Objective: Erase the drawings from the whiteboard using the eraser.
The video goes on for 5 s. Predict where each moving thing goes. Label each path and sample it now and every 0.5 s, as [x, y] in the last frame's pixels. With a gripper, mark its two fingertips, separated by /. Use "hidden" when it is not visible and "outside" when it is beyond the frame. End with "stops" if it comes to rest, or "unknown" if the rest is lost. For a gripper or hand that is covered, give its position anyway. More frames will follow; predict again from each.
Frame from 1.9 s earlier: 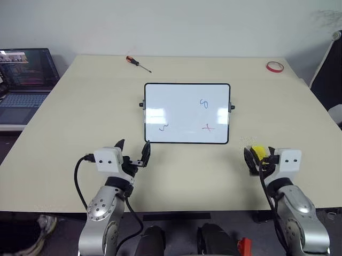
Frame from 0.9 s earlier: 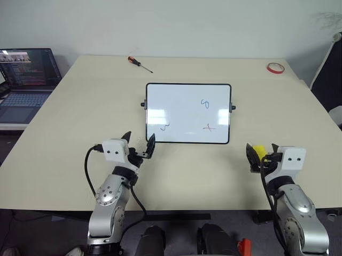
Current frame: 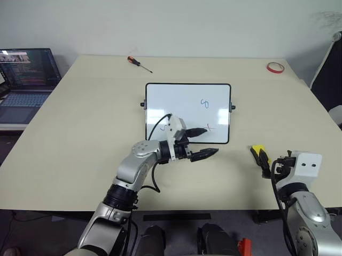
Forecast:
left gripper: [207, 130]/[219, 149] [216, 133]/[223, 155] [213, 136]/[221, 158] [211, 138]/[219, 159] [212, 138]/[219, 159] [212, 138]/[219, 159] [211, 138]/[219, 159] [211, 138]/[218, 159] [210, 138]/[218, 159] [210, 138]/[218, 159] [202, 125]/[214, 145]
right gripper: [261, 149]/[288, 150] [252, 150]/[277, 153] [249, 150]/[273, 151] [246, 150]/[269, 149] [259, 148]/[280, 148] [259, 148]/[280, 148] [251, 148]/[273, 147] [242, 149]/[265, 148] [241, 149]/[264, 148] [245, 148]/[262, 148] [248, 143]/[264, 145]

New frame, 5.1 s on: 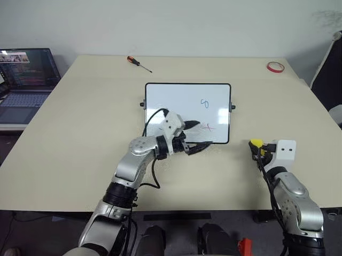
yellow and black eraser: [258, 149] [236, 125] [207, 102] [212, 101] [219, 115] [213, 99] [211, 107] [208, 103] [206, 104] [204, 116] [220, 122]
left gripper: [200, 122]/[213, 142] [184, 120]/[200, 136] [175, 122]/[192, 136] [179, 122]/[196, 135] [183, 121]/[200, 135] [183, 121]/[200, 134] [184, 120]/[201, 134] [184, 119]/[201, 133] [184, 119]/[202, 133] [185, 120]/[202, 134] [179, 129]/[197, 143]
right gripper: [249, 142]/[264, 144] [226, 120]/[240, 120] [198, 100]/[211, 98] [204, 101]/[216, 98] [211, 116]/[222, 111] [205, 100]/[217, 95] [203, 108]/[215, 103] [200, 104]/[212, 100] [198, 105]/[210, 100] [196, 116]/[208, 111] [210, 121]/[223, 116]

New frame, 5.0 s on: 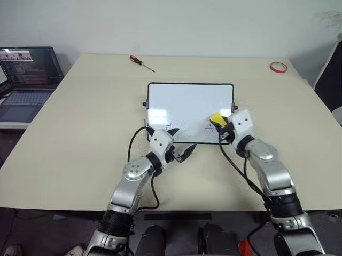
yellow and black eraser: [220, 122] [240, 143] [240, 141] [219, 128] [213, 128] [213, 132] [220, 126] [217, 133] [220, 131] [219, 137] [222, 139]
left gripper: [179, 129]/[197, 143] [175, 140]/[192, 154] [174, 139]/[191, 153] [173, 135]/[191, 149] [173, 134]/[190, 148] [173, 134]/[191, 148] [174, 133]/[192, 147] [174, 133]/[191, 147] [174, 134]/[191, 147] [174, 134]/[191, 148] [169, 139]/[187, 152]
right gripper: [210, 121]/[223, 116] [228, 142]/[242, 137] [228, 140]/[241, 134] [211, 129]/[221, 121] [206, 130]/[214, 122] [207, 134]/[215, 126] [214, 128]/[222, 121] [211, 136]/[219, 128] [214, 134]/[222, 126] [213, 140]/[221, 131] [213, 139]/[224, 133]

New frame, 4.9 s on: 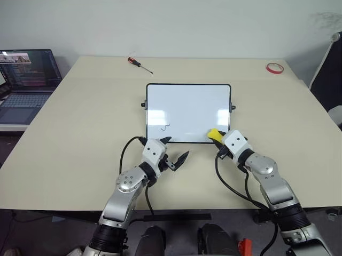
yellow and black eraser: [217, 137] [239, 148] [239, 145] [210, 134] [182, 122] [171, 125] [166, 132] [169, 133] [212, 129] [259, 145] [265, 156]
left gripper: [172, 137]/[189, 150] [160, 145]/[178, 157] [151, 141]/[172, 151] [144, 140]/[165, 149] [137, 140]/[159, 147] [136, 139]/[158, 146] [137, 139]/[158, 146] [138, 138]/[160, 145] [157, 127]/[177, 139] [203, 133]/[214, 154] [217, 141]/[222, 165]
right gripper: [210, 138]/[219, 131] [227, 145]/[242, 141] [227, 142]/[241, 138] [201, 133]/[212, 127] [175, 124]/[183, 116] [165, 128]/[172, 119] [161, 136]/[166, 126] [164, 136]/[170, 127] [202, 129]/[213, 122] [248, 141]/[262, 139] [255, 151]/[269, 148]

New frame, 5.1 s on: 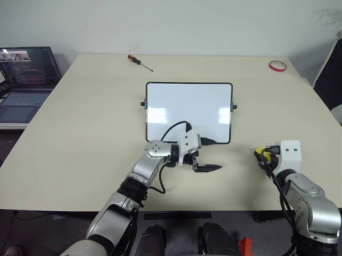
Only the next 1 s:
left gripper: [217, 143]/[222, 167] [214, 143]/[220, 166] [168, 115]/[188, 127]
right gripper: [254, 152]/[268, 150] [251, 152]/[274, 149] [267, 135]/[296, 136]

